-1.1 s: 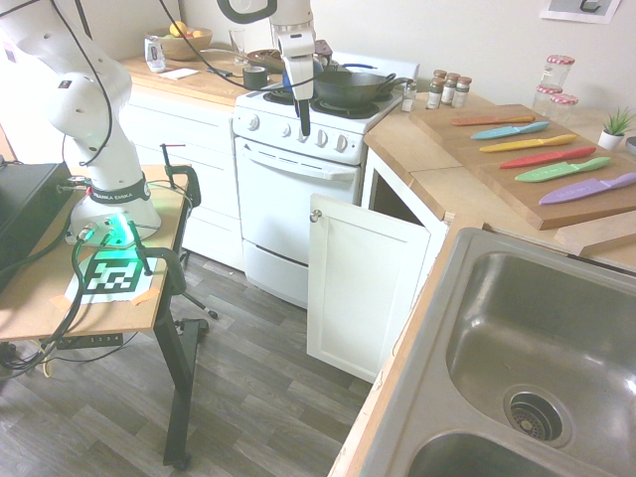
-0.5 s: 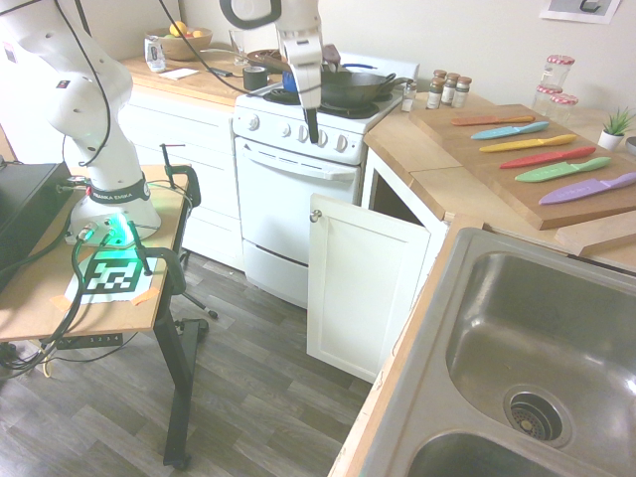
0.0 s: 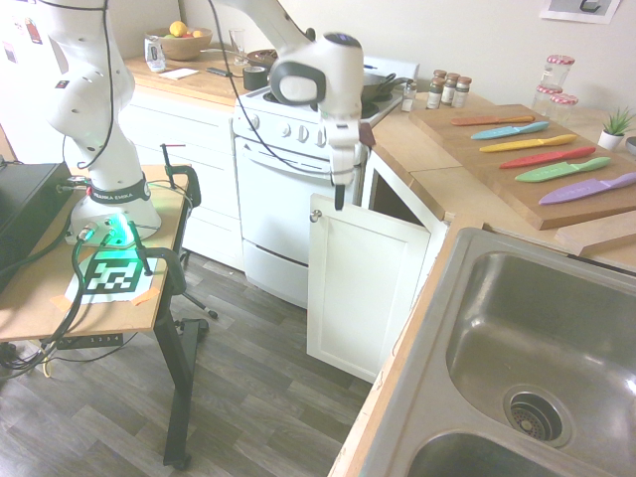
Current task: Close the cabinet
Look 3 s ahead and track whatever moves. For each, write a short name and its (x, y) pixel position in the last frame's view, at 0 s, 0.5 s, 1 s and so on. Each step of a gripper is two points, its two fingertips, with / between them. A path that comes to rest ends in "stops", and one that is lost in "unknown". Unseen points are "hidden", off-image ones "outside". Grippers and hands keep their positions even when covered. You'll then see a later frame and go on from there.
gripper: (339, 205)/(336, 187) (351, 241)/(349, 221) (355, 243)/(350, 223) (354, 241)/(350, 226) (352, 237)/(349, 230) (347, 228)/(347, 228) (347, 220)/(347, 220)

